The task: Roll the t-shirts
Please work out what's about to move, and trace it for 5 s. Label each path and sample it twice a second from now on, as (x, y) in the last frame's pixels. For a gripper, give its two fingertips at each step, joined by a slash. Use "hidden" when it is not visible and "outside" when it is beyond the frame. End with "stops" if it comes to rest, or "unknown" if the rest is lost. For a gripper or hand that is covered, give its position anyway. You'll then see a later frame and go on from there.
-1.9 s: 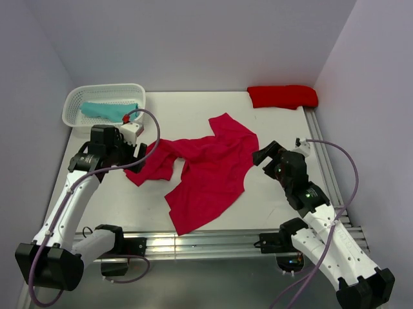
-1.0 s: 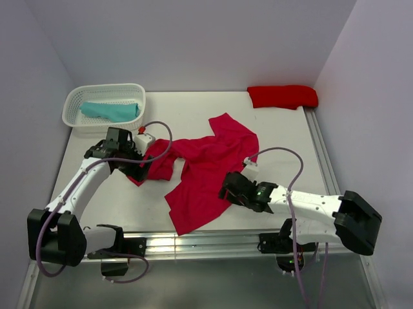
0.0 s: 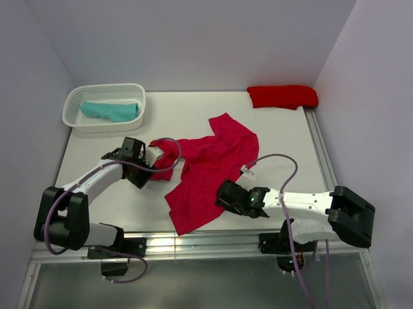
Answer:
crimson t-shirt: (205, 169) (205, 169) (206, 169) (208, 167) (206, 157) (216, 150) (221, 139) (209, 109) (212, 124) (215, 140) (217, 149)
robot's left gripper: (136, 176)/(145, 184) (137, 179)/(144, 186) (140, 181)/(140, 181) (140, 166)/(140, 166) (128, 139)/(128, 139) (106, 115)/(106, 115) (113, 83)/(113, 83) (128, 36)/(128, 36) (126, 59)/(126, 59) (133, 160)/(133, 160) (135, 163)/(135, 163)
robot's right gripper: (217, 200)/(230, 206) (216, 204)/(228, 209) (213, 202)/(221, 205) (226, 201)/(226, 201) (249, 163)/(249, 163) (293, 115)/(293, 115) (293, 77)/(293, 77) (276, 43)/(276, 43) (292, 60)/(292, 60) (276, 160)/(276, 160) (276, 172)/(276, 172)

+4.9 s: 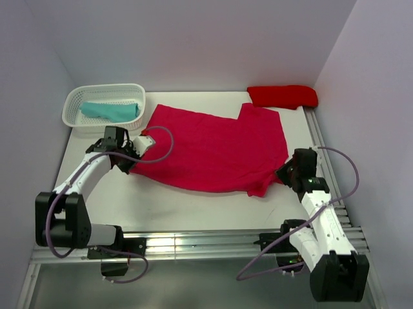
robot's left gripper: (134, 167)/(134, 167) (145, 138)/(145, 138) (148, 141)/(148, 141) (148, 141)/(148, 141) (147, 141)/(147, 141) (139, 139)/(139, 139) (133, 151)/(133, 151) (134, 156)/(134, 156) (138, 146)/(138, 146) (140, 143)/(140, 143) (141, 141)/(141, 141)
robot's right gripper: (276, 172)/(276, 172) (276, 159)/(277, 159) (269, 159)/(279, 168) (253, 183)/(260, 188) (258, 189)/(258, 189) (272, 181)/(272, 181) (284, 190)/(284, 190) (281, 187)/(281, 187) (282, 168)/(282, 168) (284, 158)/(284, 158) (284, 157)/(284, 157)

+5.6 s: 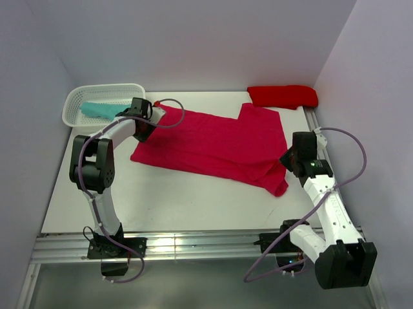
robot's left gripper: (139, 136)/(144, 140) (143, 135)/(148, 139) (143, 135)/(148, 139) (144, 135)/(149, 139) (145, 134)/(150, 138) (146, 134)/(151, 138) (146, 134)/(151, 138) (146, 134)/(151, 138) (146, 135)/(151, 139) (147, 137)/(151, 141) (143, 136)/(153, 145)
robot's right gripper: (284, 160)/(284, 160) (279, 155)/(279, 155) (278, 145)/(278, 145) (277, 143)/(284, 147) (269, 153)/(277, 159) (255, 172)/(261, 177) (255, 172)/(257, 174) (252, 158)/(252, 158) (248, 140)/(248, 140) (246, 140)/(246, 140) (245, 134)/(257, 140)

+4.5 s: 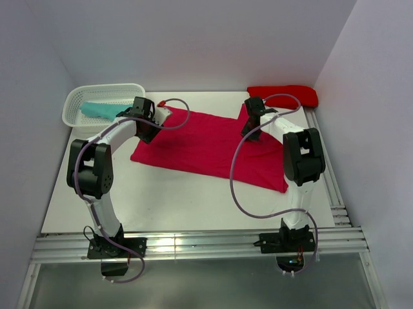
crimson t-shirt: (219, 145) (219, 145) (219, 145) (219, 145) (219, 145) (219, 145) (219, 145) (216, 146) (213, 154) (213, 160) (213, 161)
robot's left gripper: (147, 137)/(151, 141) (143, 136)/(153, 145) (123, 146)/(134, 151) (127, 156)/(138, 158) (129, 155)/(140, 156) (131, 157)/(139, 157) (138, 158)/(138, 158) (134, 164)/(134, 164) (129, 172)/(129, 172) (128, 176)/(128, 176) (123, 175)/(131, 178)
robot's right gripper: (246, 140)/(246, 140) (246, 134)/(257, 140) (261, 172)/(271, 182) (263, 183)/(273, 195) (271, 187)/(280, 201) (277, 191)/(281, 197) (281, 190)/(281, 190) (286, 183)/(286, 183) (288, 189)/(288, 189) (284, 196)/(284, 196) (279, 190)/(287, 199)

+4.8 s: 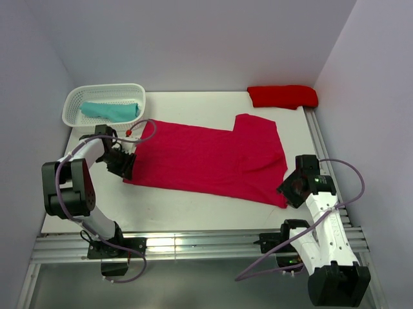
robot's left gripper: (125, 177)/(131, 179) (118, 163)/(127, 166) (117, 153)/(126, 157) (117, 155)/(126, 158) (118, 155)/(126, 158) (119, 158)/(127, 161) (120, 158)/(129, 161) (122, 159)/(130, 162) (123, 159)/(131, 162) stops
robot's right gripper: (279, 194)/(287, 202) (272, 169)/(277, 173) (243, 154)/(250, 158) (242, 155)/(244, 156) (239, 153)/(239, 153) (236, 156)/(238, 156) (240, 154)/(243, 155) (240, 155)/(245, 156) (240, 155)/(244, 156) (242, 158)/(242, 158) (241, 158)/(241, 158)

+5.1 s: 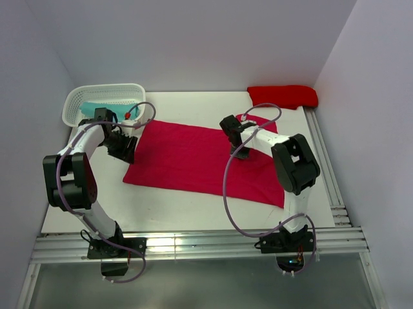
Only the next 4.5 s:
robot's left gripper: (126, 160)/(134, 163) (127, 160)/(135, 163) (127, 160)/(135, 163) (127, 160)/(135, 163) (128, 158)/(137, 162) (145, 121)/(154, 128) (155, 110)/(163, 118) (156, 113)/(163, 123) (158, 117)/(163, 128) (159, 113)/(163, 124)
robot's right gripper: (241, 158)/(241, 158) (243, 159)/(243, 159) (241, 157)/(241, 157) (240, 158)/(240, 158) (235, 155)/(241, 156) (231, 139)/(243, 143) (246, 132)/(257, 139) (248, 133)/(259, 140) (251, 135)/(262, 142) (253, 135)/(263, 142)

